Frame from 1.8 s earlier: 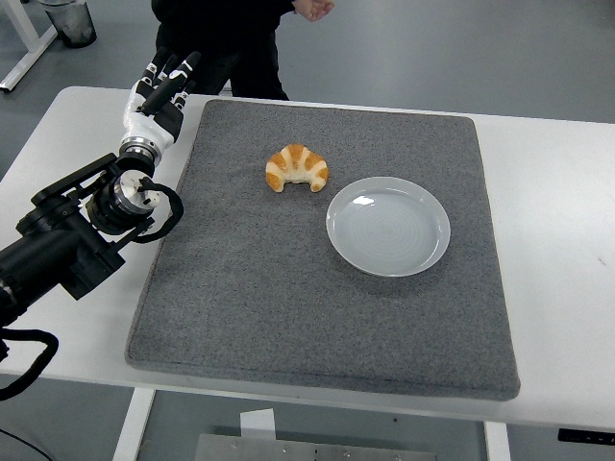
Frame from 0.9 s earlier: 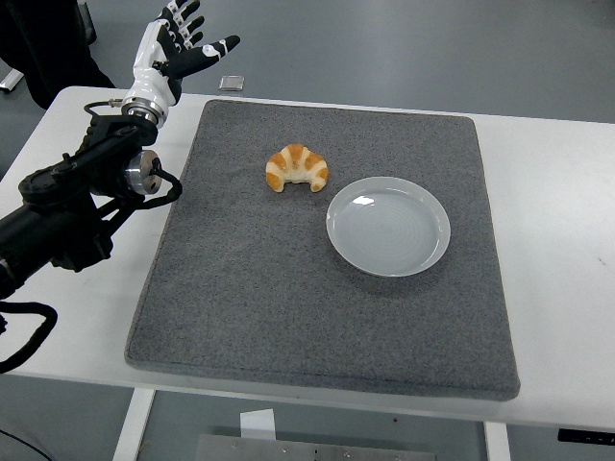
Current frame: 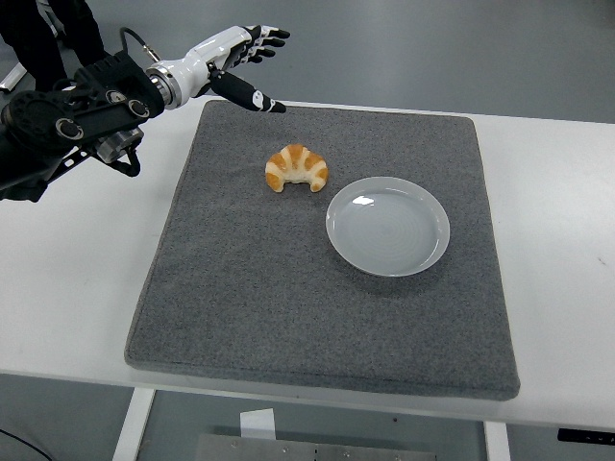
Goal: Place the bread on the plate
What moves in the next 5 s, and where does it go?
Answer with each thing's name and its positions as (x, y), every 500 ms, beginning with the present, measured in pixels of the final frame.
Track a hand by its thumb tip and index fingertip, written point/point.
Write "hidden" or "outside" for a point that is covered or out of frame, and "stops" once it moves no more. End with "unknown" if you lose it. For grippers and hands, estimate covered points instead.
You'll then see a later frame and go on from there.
croissant bread: (297, 167) (297, 167) (297, 167) (297, 167) (297, 167) (297, 167) (297, 167) (297, 167) (297, 168) (296, 168) (303, 115)
black and white robot hand: (285, 109)/(289, 35) (271, 145)/(294, 78) (286, 162)/(310, 99) (293, 177)/(316, 118) (295, 182)/(315, 123) (299, 184)/(316, 124) (301, 186)/(318, 130) (302, 187)/(319, 140) (304, 184)/(317, 153) (303, 182)/(316, 155) (311, 131)/(326, 102)

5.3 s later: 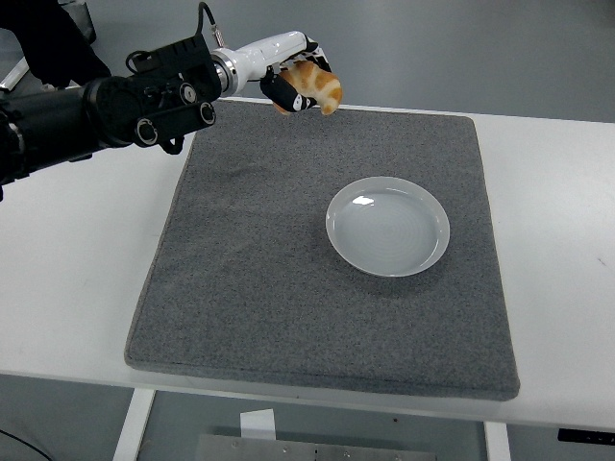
croissant bread: (307, 86) (307, 44) (383, 61) (423, 116) (420, 160) (393, 196) (372, 212) (369, 211) stops
black and white robot hand: (315, 103)/(331, 73) (313, 62)/(331, 30) (389, 81)/(413, 49) (427, 134)/(456, 107) (423, 177)/(453, 153) (396, 211)/(423, 189) (375, 226)/(402, 207) (372, 226)/(399, 206) (369, 230)/(396, 211) (371, 228)/(401, 201) (393, 208)/(433, 140)

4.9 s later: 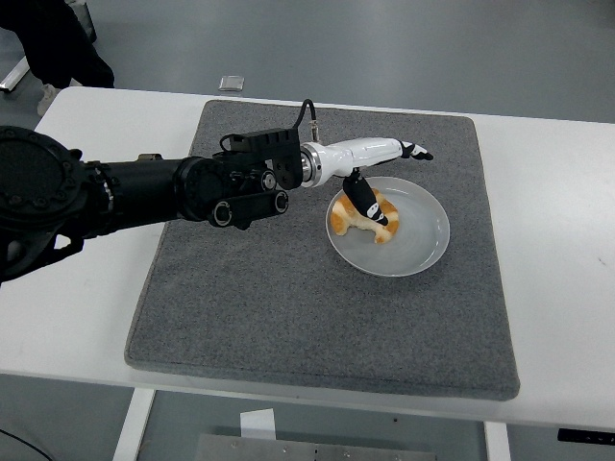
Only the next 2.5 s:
black and white robot hand: (387, 223)/(432, 158) (421, 134)/(433, 55) (356, 40)/(336, 5) (248, 7)/(208, 0) (225, 10)/(191, 5) (230, 18)/(197, 12)

